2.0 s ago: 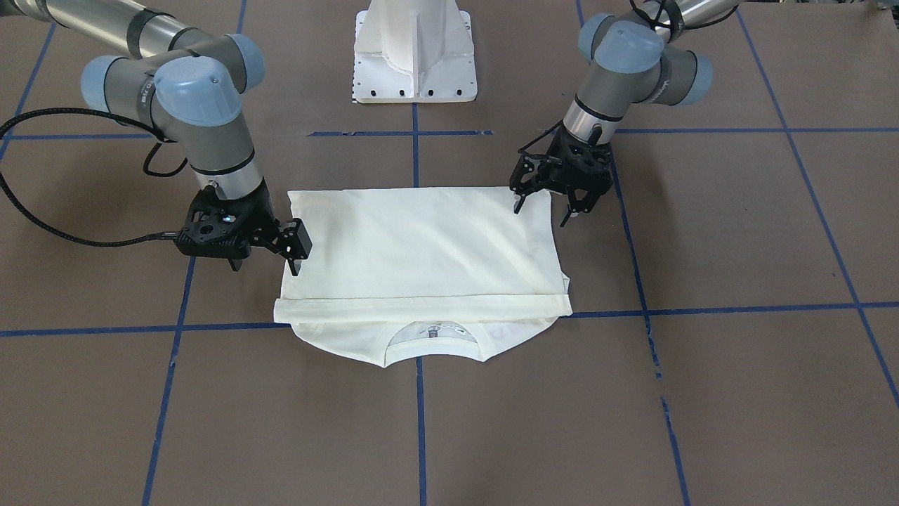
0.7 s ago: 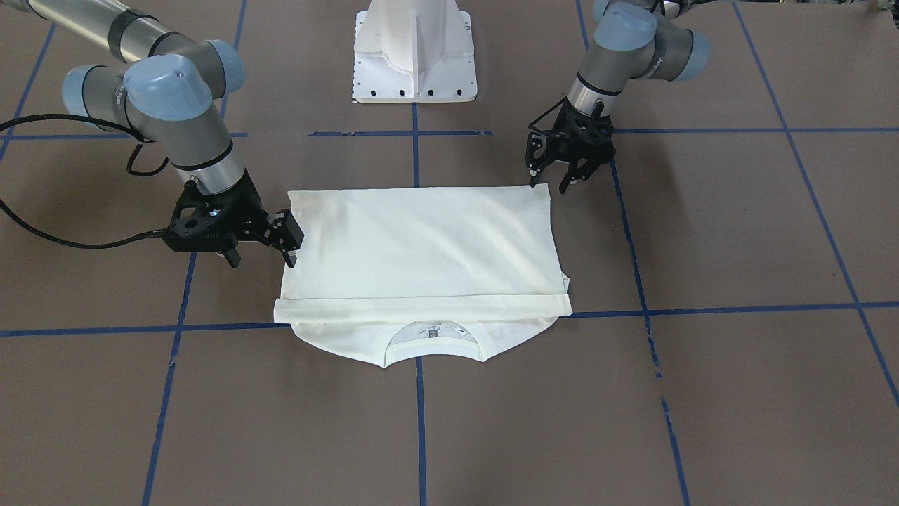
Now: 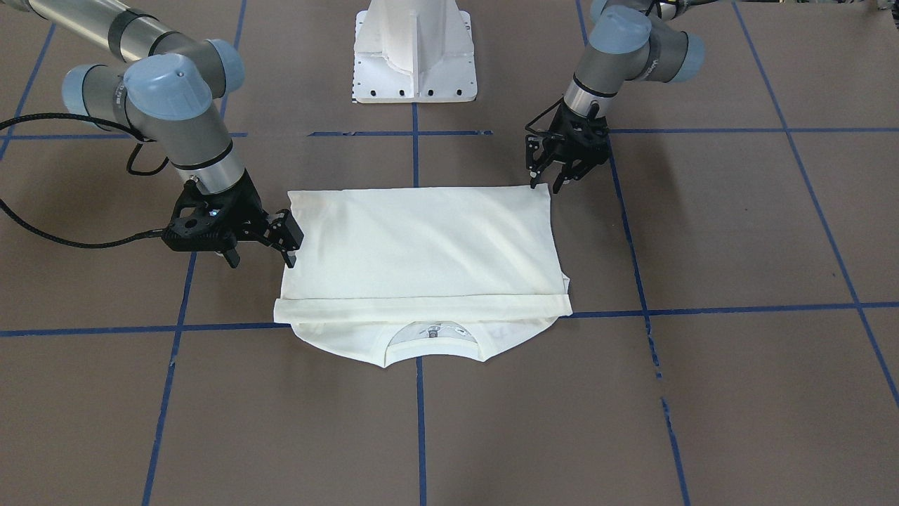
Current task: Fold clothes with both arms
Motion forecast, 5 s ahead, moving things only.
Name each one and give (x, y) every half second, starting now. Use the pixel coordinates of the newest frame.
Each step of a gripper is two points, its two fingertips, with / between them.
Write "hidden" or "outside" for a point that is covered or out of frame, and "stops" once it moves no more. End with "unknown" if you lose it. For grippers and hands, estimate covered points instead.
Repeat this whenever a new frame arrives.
white T-shirt: (423, 267) (423, 267) (437, 277) (461, 294) (483, 312) (479, 331) (476, 349) stops
robot's left gripper: (553, 192)/(532, 187) (543, 189)/(527, 185) (537, 187)/(536, 187) (576, 224)/(575, 223) (631, 351)/(630, 351) (585, 439)/(584, 439) (594, 443)/(576, 440) (624, 411)/(568, 393) (628, 403)/(573, 383) stops
robot's right gripper: (292, 265)/(240, 266) (291, 266)/(239, 266) (290, 266)/(238, 266) (289, 266)/(237, 266) (290, 265)/(238, 265) (294, 259)/(242, 260) (323, 258)/(272, 257) (399, 272)/(357, 261) (398, 262)/(371, 253) stops

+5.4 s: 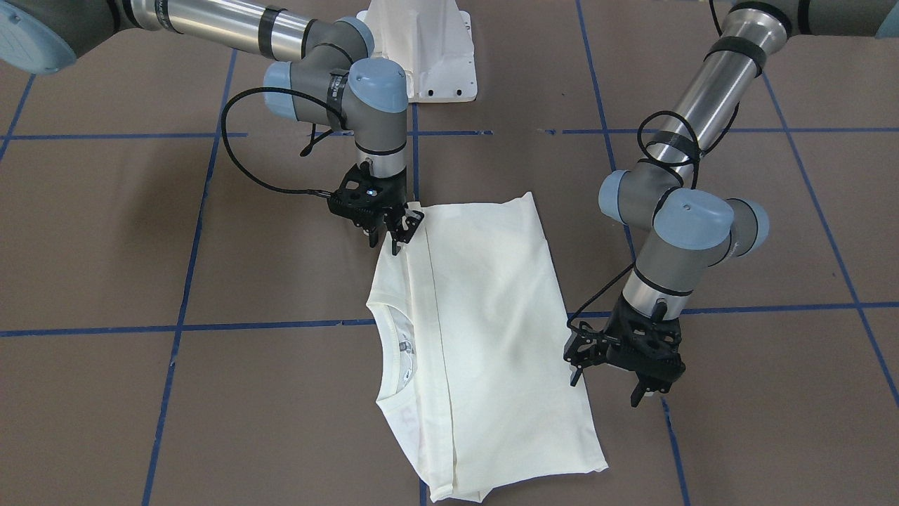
white T-shirt: (476, 349) (466, 341) (455, 333) (444, 323) (427, 305) (410, 288) (395, 271) stops
robot's right gripper: (397, 253)/(376, 246) (391, 251)/(383, 249) (380, 248)/(380, 247) (331, 196)/(331, 196) (318, 167)/(310, 166) (343, 153)/(301, 151) (364, 136)/(318, 139) (362, 141)/(331, 145) (353, 146)/(340, 148) (348, 146)/(348, 146) (345, 145)/(345, 145)

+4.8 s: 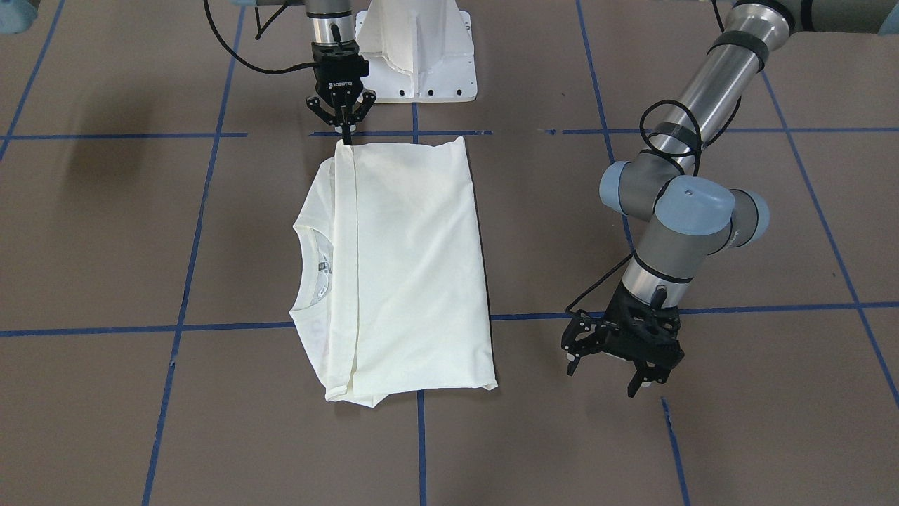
robot's left gripper: (626, 393)/(572, 373) (626, 393)/(571, 372) (625, 392)/(570, 372) (624, 391)/(569, 370) (609, 380)/(555, 360) (541, 297)/(495, 282) (506, 185)/(466, 177) (478, 150)/(454, 149) (470, 144)/(446, 144) stops
robot's right gripper: (348, 145)/(348, 145) (328, 150)/(328, 150) (313, 152)/(312, 152) (335, 139)/(300, 140) (353, 139)/(306, 143) (335, 128)/(292, 134) (321, 128)/(281, 133) (311, 131)/(272, 136) stops

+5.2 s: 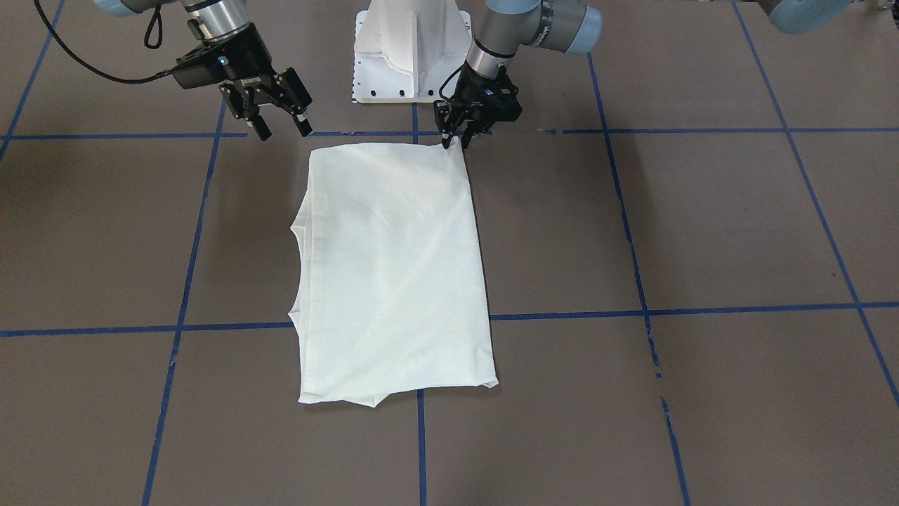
robot's left gripper: (462, 147)/(444, 147) (452, 147)/(450, 147) (449, 145)/(448, 145) (445, 143)/(445, 143) (443, 142)/(442, 142) (443, 141)/(442, 141) (442, 141)/(441, 141) (442, 141)/(441, 141) (441, 140)/(440, 140) (440, 138)/(439, 138) (439, 115)/(438, 114)
robot's right gripper: (308, 136)/(270, 140) (307, 138)/(269, 142) (313, 147)/(278, 144) (339, 170)/(304, 159) (342, 176)/(306, 163) (341, 173)/(305, 160) (343, 176)/(307, 163) (345, 177)/(312, 165) (340, 178)/(323, 171) (333, 175)/(332, 174) (337, 157)/(335, 156)

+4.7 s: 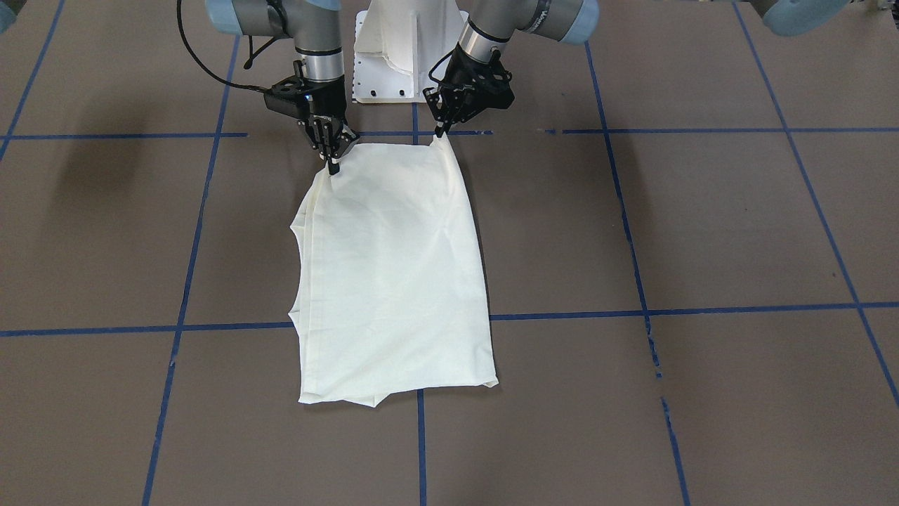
white T-shirt: (392, 271) (396, 260) (400, 202) (404, 183) (406, 216) (406, 228) (407, 233) stops
robot's left gripper: (440, 137)/(439, 137) (441, 97)/(440, 96) (458, 37)/(457, 36) (465, 83)/(464, 83) (470, 149)/(469, 149) (471, 187)/(470, 187) (476, 210)/(475, 210) (477, 216)/(476, 215) (500, 227)/(467, 222) (533, 241)/(480, 228) (535, 242)/(482, 228)
robot's right gripper: (334, 174)/(333, 173) (337, 141)/(335, 140) (328, 84)/(326, 84) (325, 113)/(323, 112) (332, 166)/(330, 165) (336, 215)/(335, 214) (345, 234)/(343, 233) (344, 244)/(340, 242) (359, 249)/(320, 235) (386, 215)/(339, 205) (388, 213)/(342, 207)

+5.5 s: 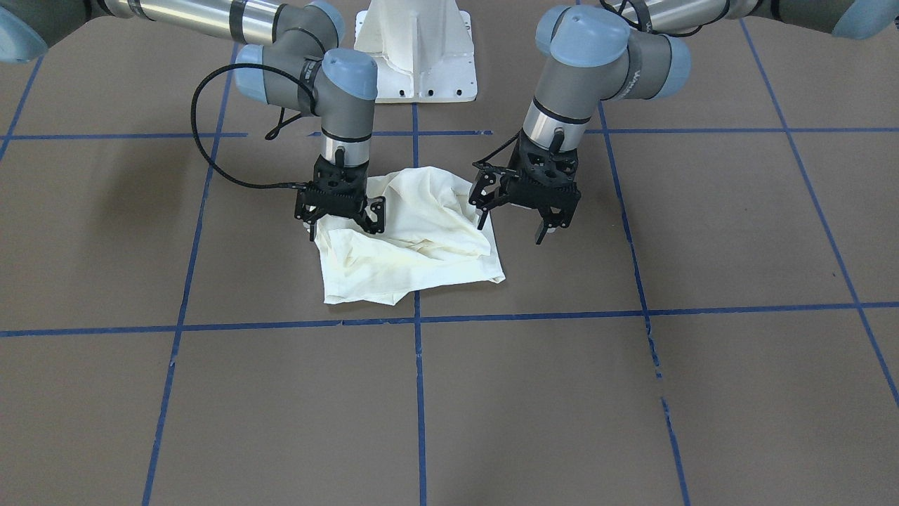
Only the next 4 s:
white T-shirt: (407, 238) (387, 262) (374, 280) stops
robot's left gripper: (535, 242)/(482, 228) (533, 240)/(480, 226) (525, 236)/(474, 223) (521, 234)/(470, 220) (521, 233)/(470, 220) (512, 227)/(462, 213) (460, 210)/(419, 184) (444, 220)/(407, 188) (436, 225)/(399, 192)
robot's right gripper: (358, 256)/(310, 248) (321, 335)/(269, 322) (316, 344)/(261, 336) (334, 312)/(282, 308) (309, 348)/(255, 341) (261, 403)/(202, 391) (257, 386)/(196, 378) stops

